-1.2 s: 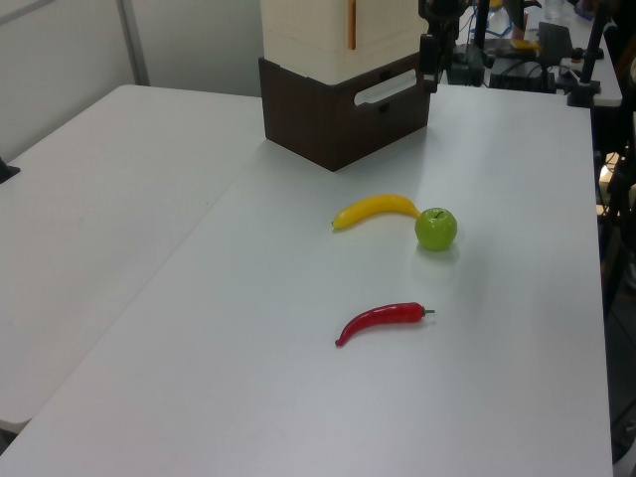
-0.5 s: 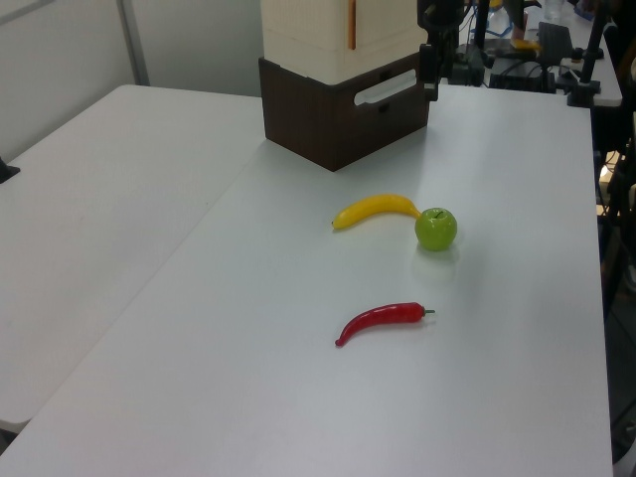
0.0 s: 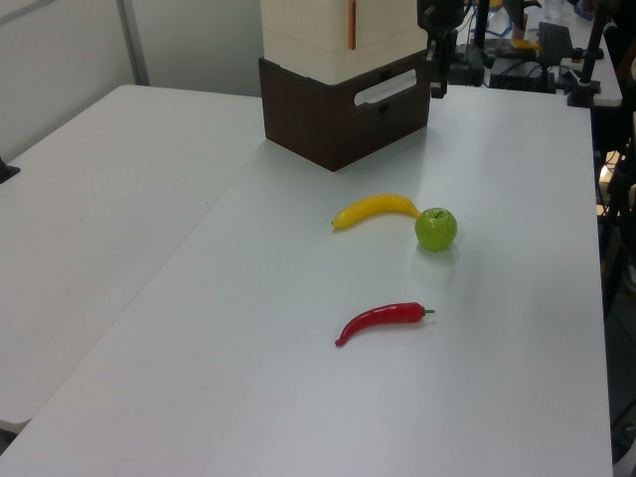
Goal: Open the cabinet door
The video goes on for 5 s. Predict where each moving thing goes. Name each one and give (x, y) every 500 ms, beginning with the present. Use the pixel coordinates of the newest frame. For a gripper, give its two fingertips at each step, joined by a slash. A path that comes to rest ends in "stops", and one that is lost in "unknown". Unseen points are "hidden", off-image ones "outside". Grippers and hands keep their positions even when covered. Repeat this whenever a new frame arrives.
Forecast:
gripper: (442, 96)/(439, 99) (443, 79)/(431, 93) (430, 62)/(403, 77) (402, 31)/(373, 42) (381, 24)/(351, 34) (370, 25)/(344, 33) (361, 30)/(347, 34) (356, 31)/(352, 32) (362, 31)/(358, 33) (382, 27)/(362, 33) outside/(361, 8)

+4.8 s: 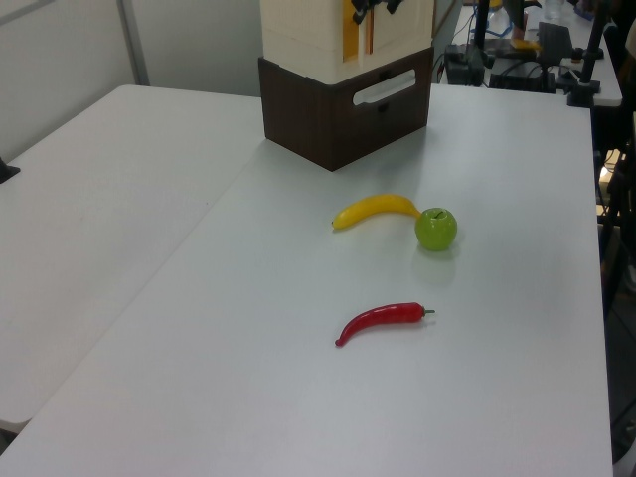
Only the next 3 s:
cream cabinet door with orange handle: (393, 25) (395, 26) (397, 26) (400, 27) (426, 31) (448, 29) (462, 28)
gripper: (391, 12)/(360, 22) outside outside outside (409, 1)/(385, 19) (425, 36)/(406, 56) (417, 78)/(401, 97)

